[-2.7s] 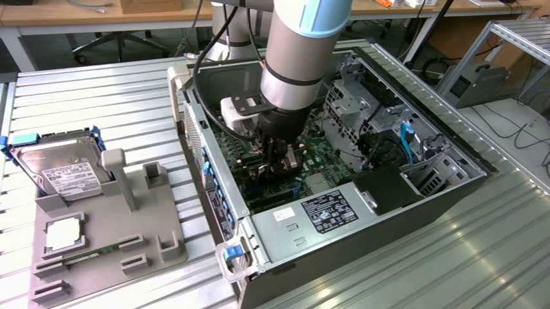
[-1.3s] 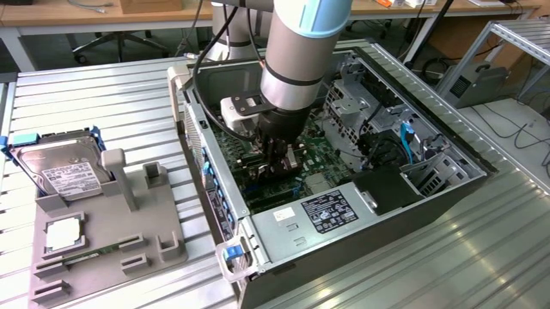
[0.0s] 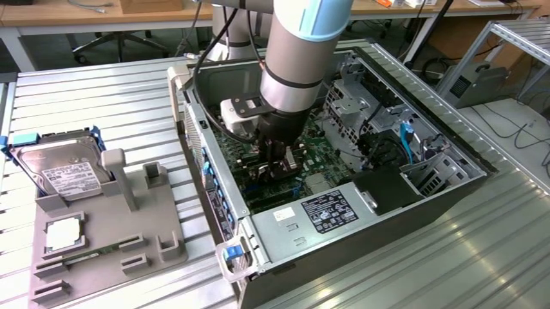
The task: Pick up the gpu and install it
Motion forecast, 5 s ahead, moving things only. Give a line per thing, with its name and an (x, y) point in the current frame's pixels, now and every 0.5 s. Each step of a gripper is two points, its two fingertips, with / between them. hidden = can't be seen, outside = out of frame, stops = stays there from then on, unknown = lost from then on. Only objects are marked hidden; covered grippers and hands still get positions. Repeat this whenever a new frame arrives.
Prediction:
black two-finger gripper: (269, 176)/(267, 172) (272, 180)/(262, 167) (275, 183)/(258, 159) (277, 179)/(258, 154) (278, 173)/(260, 148) (281, 166)/(261, 139) (283, 158)/(262, 131) (285, 151)/(263, 123) (286, 147)/(264, 120) stops

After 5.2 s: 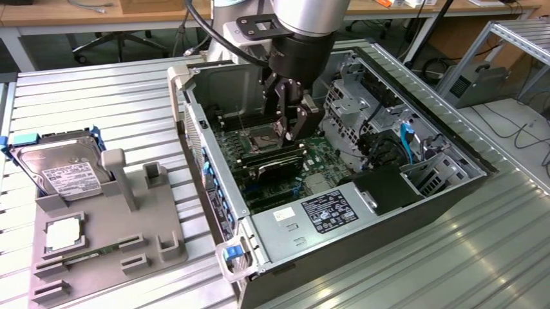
black two-finger gripper: (286, 145)/(264, 118) (280, 141)/(268, 125) (276, 138)/(270, 130) (272, 136)/(271, 132) (272, 138)/(270, 135) (271, 142)/(270, 139) (270, 147)/(268, 143) (269, 151)/(268, 147) (269, 154)/(267, 151) (267, 158)/(266, 155) (267, 159)/(265, 156)

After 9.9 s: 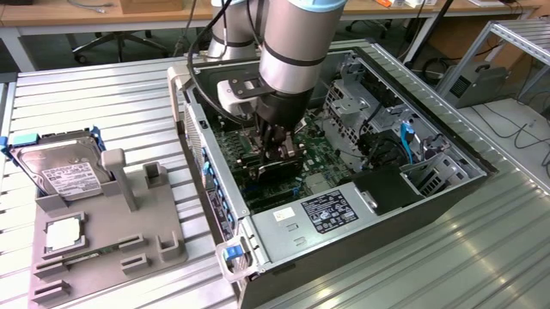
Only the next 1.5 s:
black two-finger gripper: (263, 163)/(261, 160) (263, 158)/(262, 155) (264, 152)/(263, 149) (266, 145)/(264, 142)

